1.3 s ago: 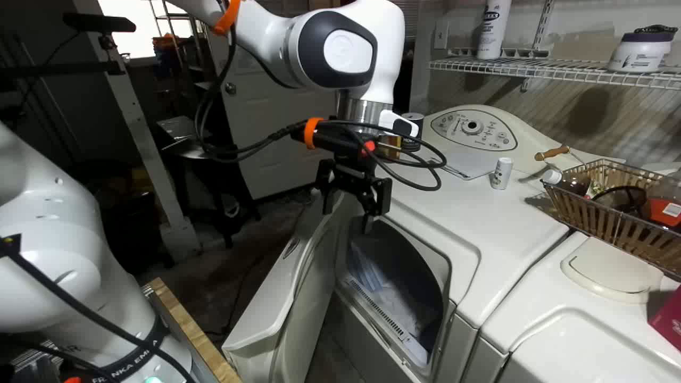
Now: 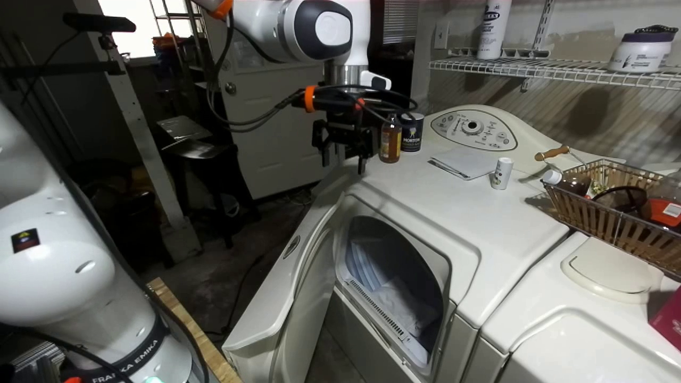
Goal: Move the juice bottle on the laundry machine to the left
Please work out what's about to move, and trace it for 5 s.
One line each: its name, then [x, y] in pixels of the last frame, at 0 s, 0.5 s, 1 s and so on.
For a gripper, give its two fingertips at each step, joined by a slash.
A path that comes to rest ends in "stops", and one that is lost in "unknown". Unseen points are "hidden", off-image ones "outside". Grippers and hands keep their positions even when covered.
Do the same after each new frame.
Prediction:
amber juice bottle: [390, 138] [390, 138] [390, 138] [390, 138] [390, 138] [390, 138] [390, 138] [390, 138] [390, 138] [391, 139] [408, 134]
gripper: [362, 174]/[329, 167] [375, 133]/[346, 130] [382, 114]/[355, 111] [392, 109]/[369, 102] [398, 112]/[377, 104] [400, 112]/[386, 108] [408, 115]/[392, 111] [403, 117]/[388, 114] [401, 115]/[390, 113] [400, 115]/[392, 114] [408, 110]/[400, 109]

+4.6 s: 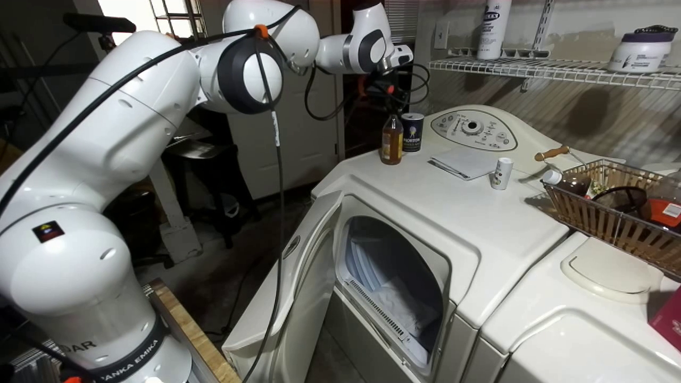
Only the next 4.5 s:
amber juice bottle: [392, 139] [412, 132] [442, 132] [485, 143] [499, 148] [496, 162] [496, 174] [512, 175] [519, 177] [519, 178]
gripper: [400, 115]/[392, 114] [413, 107]/[405, 106] [455, 101]/[446, 99] [507, 112]/[497, 108] [521, 117]/[513, 112] [517, 132]/[509, 128] [517, 144]/[509, 140] [536, 140]/[528, 135] [542, 149]/[533, 143] [557, 135]/[537, 124]

